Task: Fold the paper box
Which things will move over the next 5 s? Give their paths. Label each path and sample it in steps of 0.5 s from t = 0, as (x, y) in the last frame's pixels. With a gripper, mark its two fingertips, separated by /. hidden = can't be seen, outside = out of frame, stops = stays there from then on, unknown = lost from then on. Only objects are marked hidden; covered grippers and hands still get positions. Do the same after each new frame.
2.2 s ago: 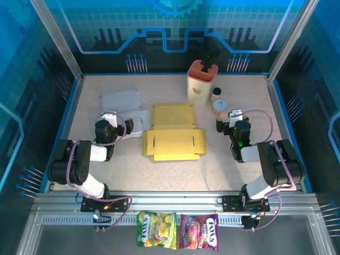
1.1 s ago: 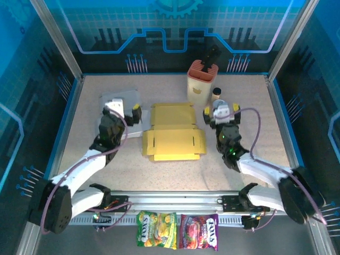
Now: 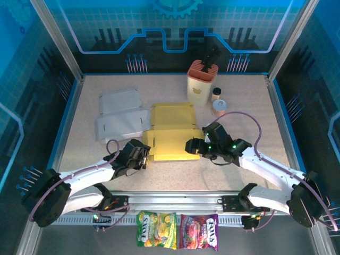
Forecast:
yellow paper box: (174, 133) (174, 132) (173, 131) (174, 131) (176, 131) (177, 129) (183, 120) (195, 127) (202, 139) (196, 149) (196, 148)
robot's left gripper: (147, 159)/(149, 150) (149, 157)/(151, 149) (150, 151)/(150, 149) (152, 147)/(152, 147) (153, 148)/(154, 148) (155, 146)/(155, 146) (147, 147)/(150, 134) (126, 128)/(134, 116) (136, 127)/(144, 119) (148, 135)/(153, 132) (151, 140)/(155, 140)
robot's right gripper: (187, 148)/(200, 152) (188, 151)/(199, 155) (188, 151)/(199, 157) (180, 157)/(188, 165) (179, 148)/(182, 156) (180, 146)/(181, 149) (181, 130)/(182, 130) (200, 112)/(200, 112) (197, 120)/(197, 121) (192, 123)/(192, 124) (192, 123)/(192, 123)

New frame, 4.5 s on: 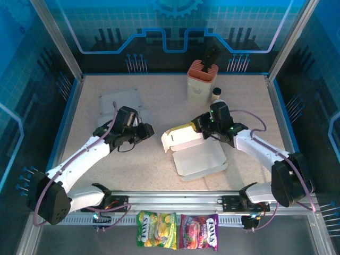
robot's left gripper: (148, 135)/(153, 132) (151, 140)/(155, 140) (159, 141)/(164, 143) (164, 142)/(168, 145) (168, 144)/(171, 147) (171, 143)/(173, 145) (171, 141)/(174, 143) (171, 140)/(175, 142) (171, 138)/(176, 140) (172, 138)/(175, 139) (172, 138)/(173, 138)

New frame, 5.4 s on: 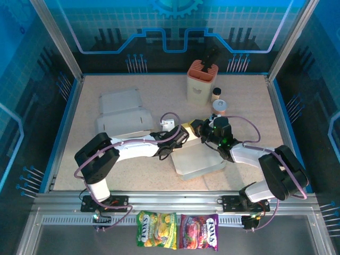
yellow paper box: (196, 149) (188, 135) (186, 131) (186, 119) (186, 121) (185, 123) (184, 123) (184, 123) (186, 122) (189, 122) (190, 123)
robot's left gripper: (172, 138)/(173, 138) (161, 132)/(162, 132) (160, 125)/(160, 125) (165, 114)/(166, 114) (167, 117)/(167, 117) (167, 118)/(167, 118) (167, 118)/(167, 118) (167, 118)/(167, 118) (167, 120)/(167, 120) (169, 123)/(169, 123) (171, 123)/(171, 123)
robot's right gripper: (190, 124)/(190, 124) (204, 110)/(207, 119) (223, 107)/(227, 114) (220, 92)/(224, 95) (214, 91)/(218, 93) (207, 97)/(211, 97) (202, 100)/(208, 98) (197, 102)/(204, 100) (202, 99)/(203, 99) (205, 103)/(206, 103) (207, 102)/(207, 102)

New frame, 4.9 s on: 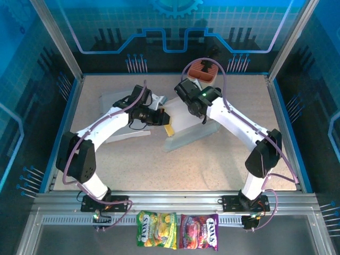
yellow paper box: (191, 121) (189, 129) (184, 142) (183, 144) (183, 144) (183, 144) (183, 144) (182, 144) (183, 145) (187, 143) (197, 138)
robot's left gripper: (170, 123)/(171, 122) (170, 127)/(171, 127) (169, 139)/(170, 139) (168, 142)/(170, 142) (165, 143)/(168, 142) (164, 143)/(167, 142) (166, 143)/(168, 143) (164, 143)/(164, 143) (161, 144)/(165, 144) (162, 141)/(169, 140) (158, 130)/(165, 128)
robot's right gripper: (207, 102)/(208, 102) (205, 108)/(206, 108) (200, 120)/(201, 120) (200, 124)/(200, 124) (200, 125)/(200, 125) (199, 125)/(200, 125) (200, 125)/(200, 125) (199, 126)/(199, 126) (199, 127)/(200, 126) (206, 130)/(207, 130) (220, 138)/(220, 138)

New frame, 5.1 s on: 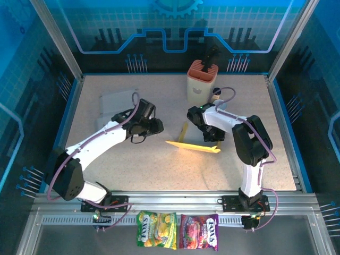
yellow paper box: (199, 137) (197, 135) (186, 140) (188, 140) (194, 137) (196, 136) stops
robot's left gripper: (154, 131)/(161, 129) (146, 151)/(152, 149) (157, 152)/(163, 150) (163, 142)/(168, 140) (169, 131)/(175, 129) (171, 129)/(176, 127) (170, 130)/(176, 128) (164, 126)/(171, 124) (164, 129)/(171, 127) (160, 134)/(164, 132) (175, 133)/(178, 132)
robot's right gripper: (221, 140)/(222, 140) (216, 149)/(216, 149) (200, 161)/(203, 164) (199, 138)/(206, 144) (194, 121)/(202, 125) (175, 115)/(184, 118) (176, 119)/(177, 119) (188, 108)/(188, 108) (219, 123)/(226, 126) (226, 136)/(230, 138) (218, 133)/(221, 135)

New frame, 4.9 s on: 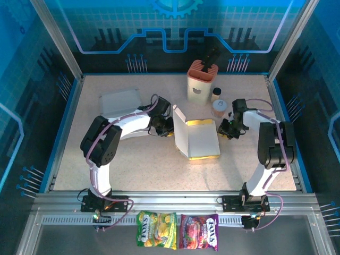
yellow paper box: (197, 136) (195, 137) (190, 137) (182, 132) (178, 129) (176, 127) (176, 127) (176, 127) (175, 127) stops
robot's left gripper: (174, 133)/(177, 132) (178, 131)/(180, 130) (177, 127)/(180, 125) (182, 123)/(184, 121) (185, 117)/(189, 114) (162, 99)/(170, 96) (140, 110)/(151, 108) (142, 123)/(152, 124) (145, 118)/(153, 119) (151, 118)/(151, 118) (150, 114)/(151, 114)
robot's right gripper: (219, 134)/(222, 136) (212, 135)/(215, 137) (206, 138)/(208, 140) (200, 146)/(202, 147) (192, 146)/(196, 150) (204, 116)/(212, 119) (194, 109)/(204, 105) (190, 109)/(197, 105) (189, 109)/(194, 105) (192, 108)/(193, 108) (192, 108)/(192, 108)

